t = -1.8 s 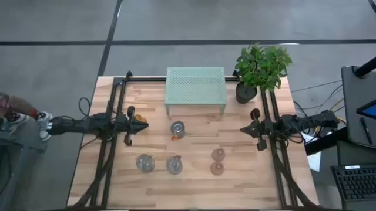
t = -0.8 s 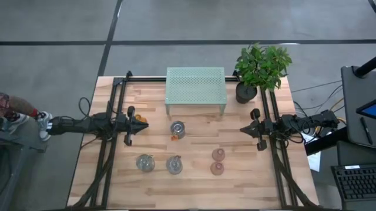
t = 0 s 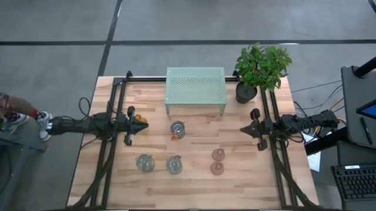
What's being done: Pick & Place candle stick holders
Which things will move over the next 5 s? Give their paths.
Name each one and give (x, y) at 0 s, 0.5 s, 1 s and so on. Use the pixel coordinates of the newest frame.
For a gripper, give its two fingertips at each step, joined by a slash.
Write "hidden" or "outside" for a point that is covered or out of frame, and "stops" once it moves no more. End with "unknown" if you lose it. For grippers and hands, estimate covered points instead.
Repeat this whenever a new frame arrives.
pink glass candlestick holder: (219, 155) (219, 155) (219, 155) (219, 155) (219, 155) hidden hidden hidden hidden hidden (205, 134)
robot's right gripper: (240, 130)/(240, 130) (239, 133)/(239, 133) (221, 148)/(221, 147) (219, 149)/(222, 141) (218, 156)/(220, 145) (218, 158)/(220, 148) (220, 156)/(222, 149) (219, 156)/(220, 150) (214, 156)/(216, 150) (210, 152)/(211, 145) (202, 143)/(204, 136)

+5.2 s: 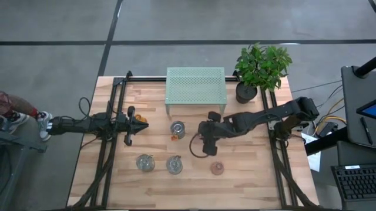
pink glass candlestick holder: (205, 134) (202, 120) (206, 99) (212, 81) (216, 73) hidden hidden hidden hidden hidden (210, 74)
robot's right gripper: (200, 138)/(201, 131) (198, 122)/(200, 116) (202, 102)/(205, 96) (207, 80)/(212, 77) (211, 72)/(216, 70) (210, 75)/(215, 73) (211, 72)/(217, 69) (210, 72)/(216, 70) (209, 71)/(215, 68) (205, 66)/(212, 62) (191, 92)/(195, 84)

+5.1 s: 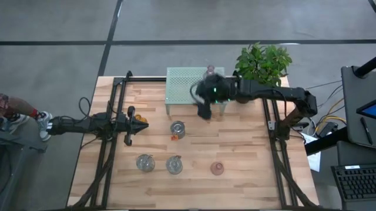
pink glass candlestick holder: (217, 168) (217, 168) (217, 168) hidden hidden hidden hidden hidden (212, 102) hidden hidden
robot's right gripper: (193, 104)/(195, 95) (211, 149)/(211, 139) (217, 167)/(218, 154) (217, 173)/(218, 159) (217, 174)/(218, 161) (217, 171)/(218, 162) (219, 169)/(219, 162) (215, 153)/(215, 145) (208, 107)/(210, 100) (213, 89)/(215, 83) (215, 92)/(217, 86)

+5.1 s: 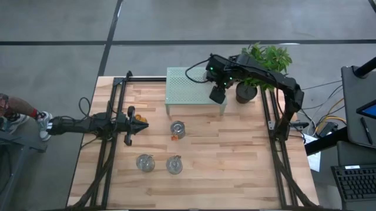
robot's right gripper: (215, 92)/(218, 87) (215, 90)/(218, 84) (215, 90)/(218, 84) (216, 89)/(220, 80) (211, 84)/(216, 74) (202, 90)/(204, 80) (191, 121)/(189, 111) (186, 136)/(183, 128) (183, 138)/(179, 131) (183, 138)/(180, 132) (181, 133)/(180, 132)

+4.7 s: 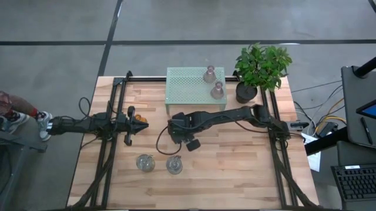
gray candle jar with orange tag: hidden hidden hidden hidden hidden hidden (179, 100) (183, 89) (187, 79) (188, 84) (189, 88)
robot's right gripper: (182, 137)/(180, 133) (181, 132)/(181, 132) (181, 132)/(181, 132) (182, 129)/(182, 129) (180, 123)/(180, 123) (181, 112)/(181, 112) (181, 98)/(181, 98) (185, 83)/(185, 83) (189, 81)/(189, 81) (195, 87)/(195, 87) (189, 93)/(189, 93)

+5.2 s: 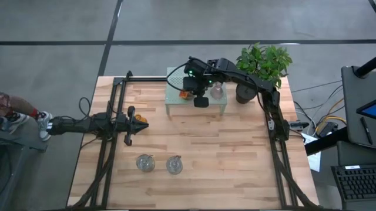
robot's right gripper: (191, 93)/(191, 93) (191, 93)/(191, 93) (189, 94)/(189, 94) (188, 94)/(188, 92) (188, 94)/(188, 91) (187, 93)/(187, 91) (186, 91)/(186, 88) (192, 94)/(192, 91) (197, 101)/(197, 99) (197, 103)/(197, 103) (206, 126)/(206, 126)

